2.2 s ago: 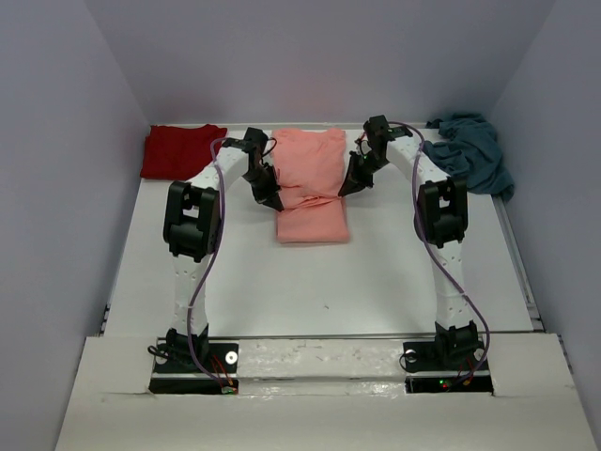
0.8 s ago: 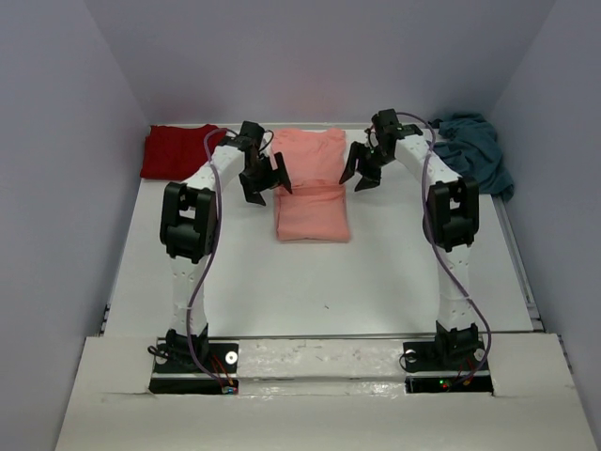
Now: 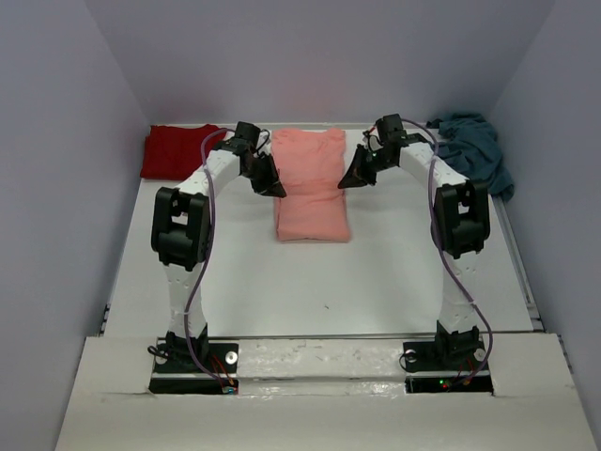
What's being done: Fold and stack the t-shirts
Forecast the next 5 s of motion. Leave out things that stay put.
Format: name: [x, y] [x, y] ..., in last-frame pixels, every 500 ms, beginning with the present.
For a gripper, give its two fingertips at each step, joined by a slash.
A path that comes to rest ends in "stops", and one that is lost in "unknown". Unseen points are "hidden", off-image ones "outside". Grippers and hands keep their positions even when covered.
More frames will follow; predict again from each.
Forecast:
pink t-shirt: [311, 185] [311, 185] [311, 185] [311, 185] [311, 185] [315, 188] [319, 192] [315, 195] [312, 198] stops
robot's left gripper: [284, 196]/[287, 195] [297, 192]/[297, 192] [304, 196]/[304, 196] [299, 200]/[299, 200] [299, 200]/[299, 200] [302, 199]/[302, 199] [302, 199]/[302, 199] [297, 204]/[297, 204] [294, 208]/[294, 208] stops
robot's right gripper: [338, 187]/[338, 187] [329, 195]/[329, 195] [330, 200]/[330, 200] [324, 200]/[324, 200] [304, 225]/[304, 225] [319, 257]/[319, 257] [322, 251]/[322, 251] [351, 190]/[351, 190] [344, 205]/[363, 216] [340, 219]/[359, 230] [330, 216]/[349, 226]

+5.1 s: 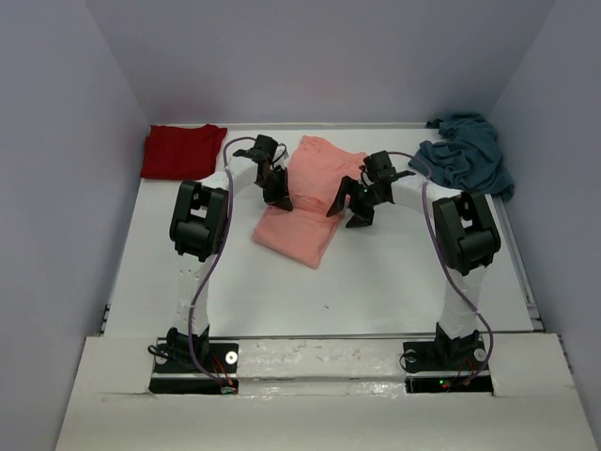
robot's left gripper: [291, 209]/[291, 209] [291, 209]/[291, 209] [290, 209]/[290, 209] [287, 217]/[287, 217] [283, 221]/[286, 220] [267, 171]/[290, 165] [255, 217]/[278, 211] [255, 219]/[277, 213] [255, 249]/[274, 239] [259, 250]/[275, 240] [261, 246]/[277, 237]
robot's right gripper: [329, 215]/[347, 225] [329, 215]/[341, 221] [337, 216]/[337, 216] [334, 209]/[334, 209] [331, 205]/[336, 207] [338, 200]/[351, 203] [329, 212]/[329, 212] [318, 218]/[318, 218] stops

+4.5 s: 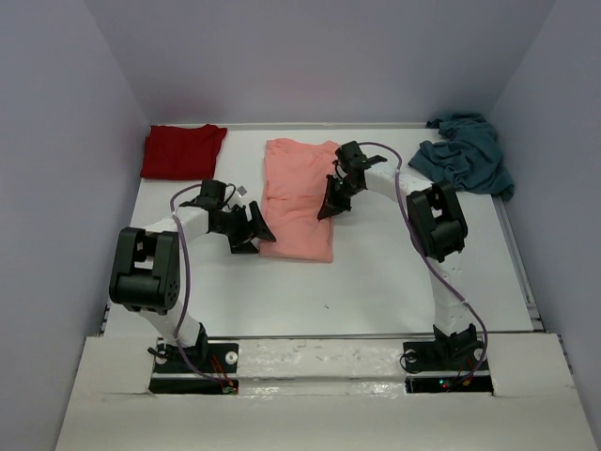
robot's left gripper: [259, 250]/[275, 240] [261, 246]/[277, 237] [267, 240]/[278, 233] [267, 258]/[279, 249] [261, 261]/[274, 254] [256, 258]/[271, 251] [255, 259]/[270, 252] [256, 264]/[271, 255] [257, 261]/[272, 251] stops
robot's right gripper: [318, 218]/[318, 218] [318, 218]/[318, 218] [318, 218]/[318, 218] [318, 220]/[318, 220] [318, 220]/[318, 220] [315, 218]/[320, 219] [314, 209]/[326, 212] [337, 243]/[348, 249] [327, 254]/[340, 262] [326, 260]/[326, 260] [327, 258]/[327, 258]

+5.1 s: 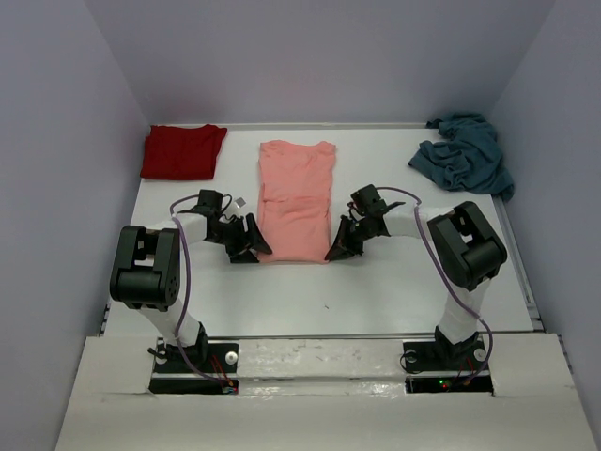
pink t-shirt: [296, 202] [296, 202] [298, 205] [301, 208] [301, 209] [301, 209] [301, 209] [301, 209] [301, 208] [301, 201] [301, 191]
robot's left gripper: [258, 260]/[272, 251] [265, 263]/[267, 261] [262, 258]/[264, 257] [258, 251]/[271, 242] [264, 280]/[280, 268] [276, 273]/[286, 266] [276, 271]/[279, 269] [272, 272]/[281, 267] [276, 269]/[276, 269] [277, 240]/[277, 240] [277, 229]/[277, 229]
robot's right gripper: [327, 258]/[327, 258] [327, 258]/[327, 258] [336, 258]/[336, 258] [338, 252]/[338, 252] [339, 255]/[339, 255] [338, 255]/[338, 255] [338, 256]/[338, 256] [338, 256]/[338, 256] [338, 257]/[338, 257] [336, 250]/[336, 250] [338, 218]/[338, 218]

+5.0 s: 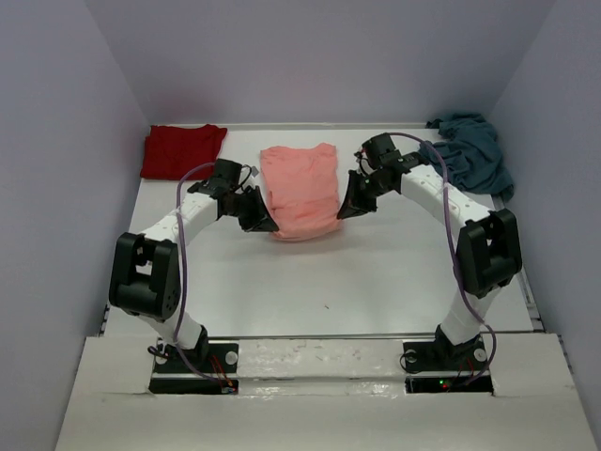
pink t-shirt: [301, 192] [300, 187] [300, 181] [299, 174] [297, 170] [297, 164] [298, 159] [298, 156] stops
robot's left gripper: [278, 228]/[278, 228] [277, 199]/[277, 199] [275, 185]/[275, 185] [271, 171]/[271, 171] [270, 160]/[270, 160] [270, 142]/[270, 142] [273, 138]/[273, 138] [272, 128]/[272, 128] [266, 131]/[266, 131] [276, 144]/[279, 142] [275, 146]/[278, 144]
robot's right gripper: [339, 217]/[339, 217] [336, 204]/[336, 204] [335, 182]/[335, 182] [332, 173]/[332, 173] [331, 166]/[331, 166] [331, 146]/[331, 146] [332, 144]/[332, 144] [330, 138]/[330, 138] [334, 137]/[334, 137] [323, 142]/[342, 147] [325, 141]/[345, 145]

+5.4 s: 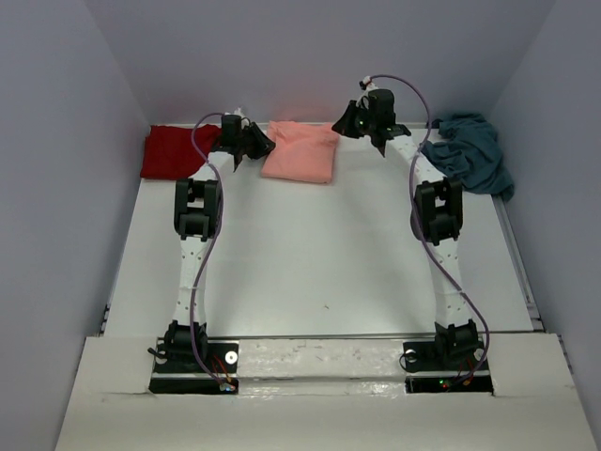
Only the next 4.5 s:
pink t-shirt: [300, 152] [300, 153] [300, 159] [301, 177] [306, 190] [310, 203] [314, 214] stops
robot's left gripper: [274, 149]/[278, 146] [274, 150]/[277, 148] [273, 156]/[276, 153] [278, 182]/[282, 179] [276, 223]/[281, 221] [267, 232]/[282, 228] [261, 195]/[280, 191] [271, 180]/[287, 177] [273, 183]/[290, 179] [275, 183]/[290, 179]
robot's right gripper: [332, 128]/[332, 128] [315, 154]/[315, 154] [316, 163]/[316, 163] [321, 192]/[321, 192] [341, 228]/[341, 228] [332, 235]/[353, 236] [345, 200]/[366, 205] [338, 193]/[354, 197] [343, 193]/[358, 198] [346, 192]/[351, 193]

